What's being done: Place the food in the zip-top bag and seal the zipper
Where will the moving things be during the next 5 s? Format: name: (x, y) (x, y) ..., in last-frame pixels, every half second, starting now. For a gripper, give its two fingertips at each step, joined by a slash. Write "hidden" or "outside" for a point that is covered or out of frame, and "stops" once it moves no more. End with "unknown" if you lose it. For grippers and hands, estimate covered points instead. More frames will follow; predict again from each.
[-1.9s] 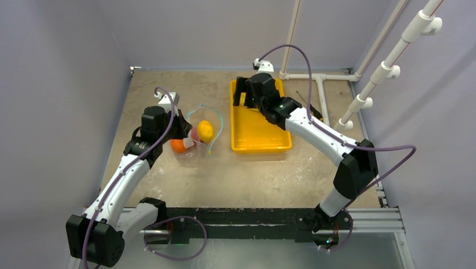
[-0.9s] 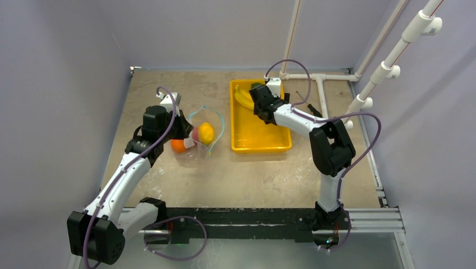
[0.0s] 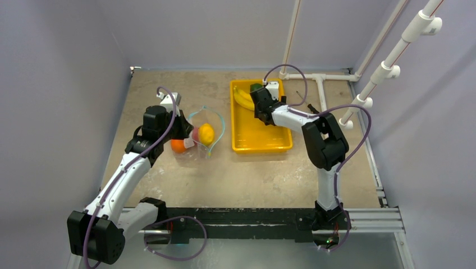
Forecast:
peach: hidden hidden hidden (218, 108) (210, 122) (203, 129) (200, 129) (201, 131) (205, 135) (213, 144) (214, 144)
yellow lemon: (206, 134) (206, 134) (206, 134) (206, 134) (206, 135) (207, 138) (206, 138) (206, 138) (205, 141) (205, 146) (205, 146)
robot's right gripper: (263, 112)/(280, 113) (262, 104)/(279, 106) (245, 92)/(263, 92) (214, 111)/(230, 104) (202, 128)/(216, 120) (192, 137)/(206, 128) (190, 135)/(205, 128) (189, 133)/(208, 127) (193, 118)/(213, 114) (205, 105)/(226, 103) (218, 122)/(235, 121)

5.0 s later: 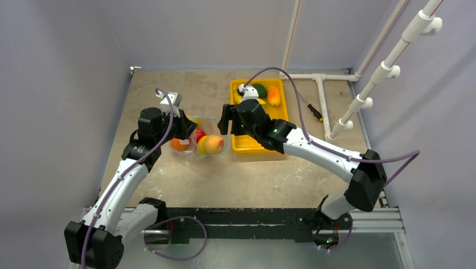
peach: (214, 144) (214, 144) (214, 143) (213, 144) (212, 145) (209, 145) (205, 143) (202, 140) (199, 140) (201, 134) (197, 133)
round orange: (179, 143) (179, 143) (179, 143) (179, 143) (179, 143) (180, 143) (184, 144) (195, 151) (206, 152) (205, 150) (201, 146)
red apple: (199, 136) (199, 136) (199, 136) (198, 136) (198, 136) (198, 136) (201, 134) (209, 135) (218, 136) (219, 137) (214, 130)
yellow lemon: (205, 146) (205, 146) (205, 146) (204, 146) (204, 147) (203, 147) (203, 147) (201, 150) (213, 151) (213, 152) (209, 147)
round yellow fruit: (192, 124) (192, 124) (192, 124) (191, 123) (191, 123) (192, 123) (194, 124) (195, 126) (204, 131) (204, 131) (199, 124)
robot's left gripper: (197, 124)/(197, 124) (197, 124)/(197, 124) (197, 124)/(197, 124) (198, 124)/(198, 124) (198, 124)/(198, 124) (198, 124)/(198, 124) (196, 125)/(196, 125) (185, 127)/(185, 127) (185, 135)/(185, 135) (188, 130)/(188, 130) (186, 128)/(186, 128)
robot's right gripper: (218, 124)/(235, 123) (220, 133)/(232, 133) (220, 131)/(230, 132) (225, 142)/(233, 142) (222, 145)/(228, 146) (221, 148)/(221, 148) (215, 135)/(215, 135) (225, 126)/(225, 126) (226, 121)/(226, 121) (227, 122)/(227, 122) (224, 116)/(224, 116)

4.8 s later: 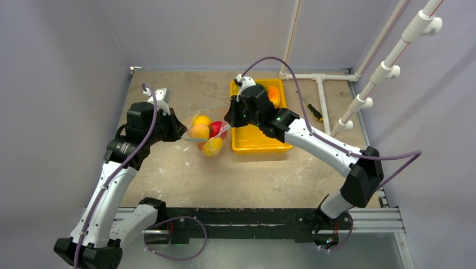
clear zip-top bag: (206, 132) (201, 129) (196, 132) (197, 134) stops
peach: (199, 133) (191, 133) (185, 136) stops
round orange: (205, 146) (193, 147) (184, 151) stops
red apple: (218, 129) (207, 132) (199, 137) stops
yellow lemon: (213, 146) (202, 148) (193, 152) stops
round yellow fruit: (202, 123) (191, 124) (185, 129) hidden hidden hidden hidden hidden hidden hidden hidden
robot's left gripper: (186, 128)/(186, 128) (185, 121)/(185, 121) (185, 118)/(185, 118) (186, 125)/(186, 125) stops
robot's right gripper: (225, 117)/(225, 117) (218, 119)/(218, 119) (214, 125)/(214, 125) (216, 112)/(228, 111) (237, 90)/(251, 92) (250, 82)/(267, 85) (251, 84)/(269, 84) (249, 84)/(267, 83) (251, 87)/(266, 87) (255, 87)/(263, 87) (258, 74)/(267, 74)

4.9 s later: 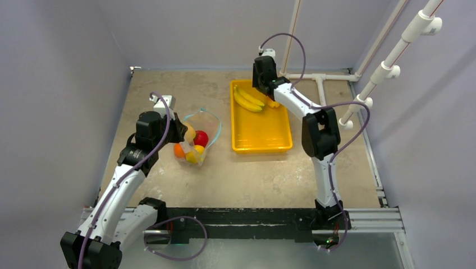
green avocado: hidden hidden (225, 95) (212, 112) (206, 125) (206, 132) (206, 137) stops
robot's right gripper: (257, 79)/(266, 79) (251, 73)/(261, 72) (224, 91)/(233, 87) (209, 112)/(217, 107) (199, 128)/(207, 123) (196, 126)/(212, 120) (201, 113)/(219, 109) (223, 99)/(242, 98) (249, 96)/(268, 97) (262, 90)/(278, 91) (264, 92)/(280, 92)

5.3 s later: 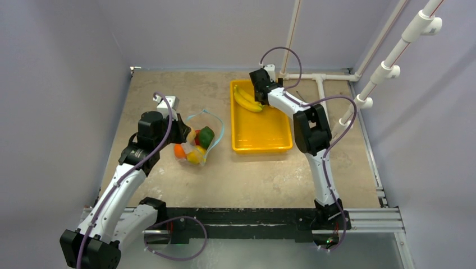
orange-yellow mango: hidden hidden hidden (264, 70) (237, 85) (217, 117) (207, 131) (201, 134) (200, 141) (202, 147) (202, 148)
robot's right gripper: (264, 96)/(279, 96) (267, 98)/(277, 98) (268, 89)/(278, 90) (260, 76)/(272, 77) (236, 94)/(247, 90) (218, 127)/(227, 120) (210, 140)/(218, 133) (199, 138)/(209, 133) (192, 143)/(204, 138) (191, 141)/(205, 136) (204, 132)/(216, 128)

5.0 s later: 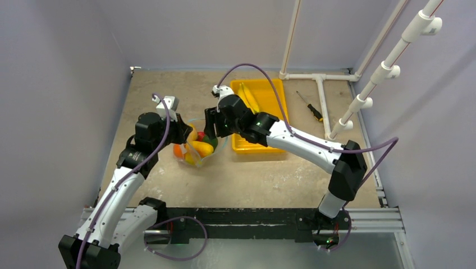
yellow banana bunch: (248, 100) (248, 100) (248, 100) (248, 100) (248, 100) (247, 99) (246, 98) (244, 100) (245, 100) (251, 87) (254, 81)
robot's right gripper: (205, 131)/(217, 127) (236, 100)/(252, 99) (252, 96)/(267, 97) (252, 107)/(265, 110) (253, 109)/(263, 113) (251, 106)/(259, 110) (249, 107)/(255, 110) (249, 111)/(252, 113) (251, 111)/(253, 113) (257, 100)/(260, 101) (261, 94)/(264, 93)

